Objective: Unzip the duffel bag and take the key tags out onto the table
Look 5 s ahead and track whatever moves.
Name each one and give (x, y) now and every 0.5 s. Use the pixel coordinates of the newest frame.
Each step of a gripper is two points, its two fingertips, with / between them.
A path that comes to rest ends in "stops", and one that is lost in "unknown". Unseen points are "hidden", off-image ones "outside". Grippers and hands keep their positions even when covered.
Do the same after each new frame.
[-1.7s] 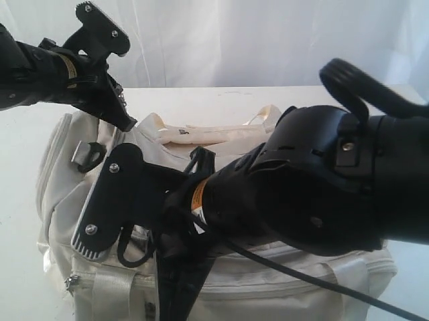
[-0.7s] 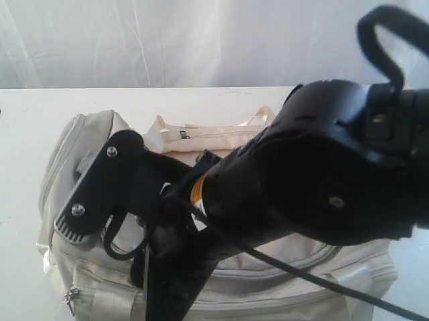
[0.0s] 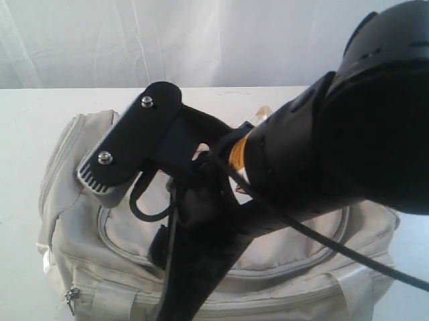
beige duffel bag: (219, 217) (219, 215) (219, 213) (219, 211) (219, 205) (219, 203) (219, 206) (219, 209) stops
robot's right gripper: (158, 263)/(185, 209) (159, 268)/(176, 229) (180, 211)/(181, 209) (197, 91)/(198, 90) (203, 43)/(204, 41) (210, 59)/(250, 30) (241, 10)/(257, 1) (220, 134)/(220, 134) (298, 130)/(298, 130) (328, 91)/(336, 88) (353, 145)/(403, 135)

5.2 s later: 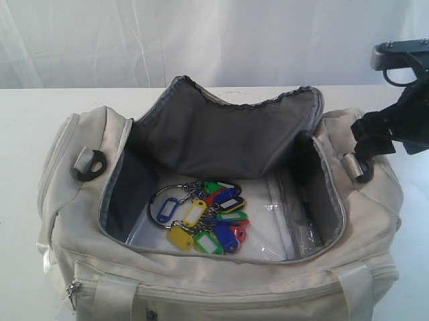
beige duffel bag: (220, 209) (219, 210) (255, 210) (261, 210) stops
ring of colourful key tags: (202, 217) (202, 217) (232, 211) (241, 212) (241, 212) (241, 212) (241, 213) (241, 215) stops
robot's left gripper: outside outside outside outside outside (74, 160)/(76, 161) (228, 168)/(229, 170) (234, 189)/(235, 191) (223, 210)/(229, 229) (224, 212)/(233, 246) (217, 208)/(226, 255)
robot's right gripper: (356, 155)/(402, 149) (377, 169)/(381, 169) outside outside outside (406, 132)/(425, 134) (328, 203)/(328, 203) (283, 311)/(283, 311) (283, 320)/(283, 320) outside (319, 285)/(319, 285)

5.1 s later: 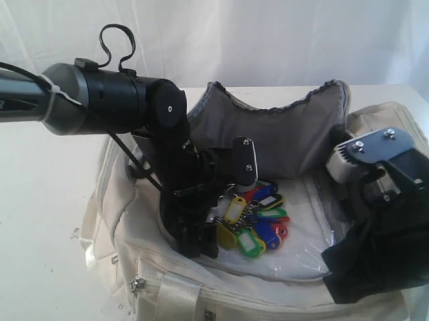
ring of colourful key tags: (241, 217) (243, 218) (244, 220) (241, 215) (237, 211) (187, 169) (106, 101) (24, 81) (8, 133) (28, 171) (61, 208)
robot's left gripper: (213, 208)/(221, 258) (213, 224)/(219, 262) (215, 232)/(217, 239) (214, 199)/(215, 207) (221, 182)/(223, 188) (215, 120)/(218, 127) (119, 46)/(123, 55) outside outside outside/(6, 145) (45, 196)/(51, 200)
robot's right gripper: (326, 266)/(326, 266) (350, 232)/(350, 232) (350, 231)/(350, 231) (349, 230)/(349, 230) (349, 230)/(349, 230) (349, 225)/(349, 225) (351, 223)/(351, 223) (350, 220)/(350, 219) (352, 223)/(352, 223) (352, 223)/(352, 223) (350, 218)/(350, 218)

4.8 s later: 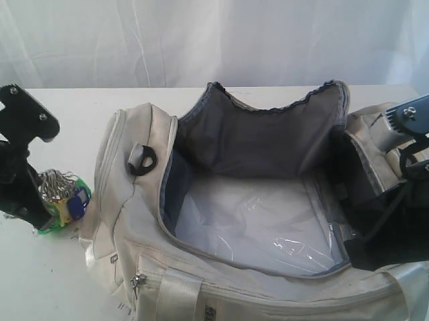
ring of colourful key tags: (56, 202) (67, 218) (62, 230) (59, 234) stops
robot's left gripper: (34, 178)/(40, 182) (55, 207)/(61, 211) (40, 194)/(73, 212) outside/(34, 145) outside outside outside outside outside outside outside
robot's right gripper: (351, 220)/(351, 220) (350, 218)/(350, 218) (350, 218)/(350, 218) (350, 218)/(350, 218) (350, 218)/(350, 218) (335, 187)/(335, 187) (331, 157)/(331, 157) stops

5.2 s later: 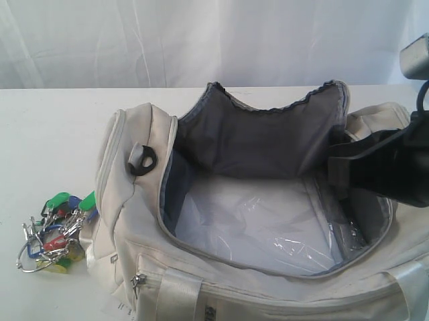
robot's right gripper: (331, 157)/(331, 157) (331, 157)/(331, 157) (331, 157)/(331, 157) (331, 157)/(331, 157) (331, 157)/(331, 157) (333, 155)/(333, 155) outside outside outside outside outside

